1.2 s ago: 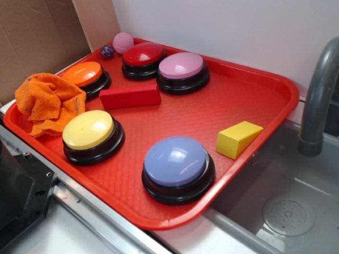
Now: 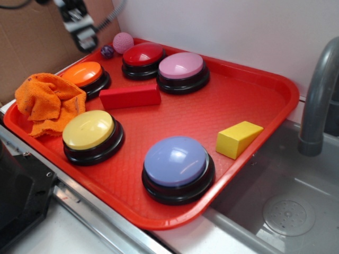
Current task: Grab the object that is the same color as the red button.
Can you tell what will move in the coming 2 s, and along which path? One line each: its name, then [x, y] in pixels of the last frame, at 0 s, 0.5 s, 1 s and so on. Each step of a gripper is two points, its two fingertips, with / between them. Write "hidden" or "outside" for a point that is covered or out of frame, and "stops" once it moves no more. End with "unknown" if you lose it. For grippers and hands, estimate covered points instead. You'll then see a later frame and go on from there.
red rectangular block: [130, 96] [130, 96] [130, 96] [129, 98] [124, 79]
robot's right gripper: [81, 25]/[93, 44] [122, 60]/[127, 82] [134, 85]/[138, 106] [136, 94]/[138, 105] [129, 76]/[134, 85]

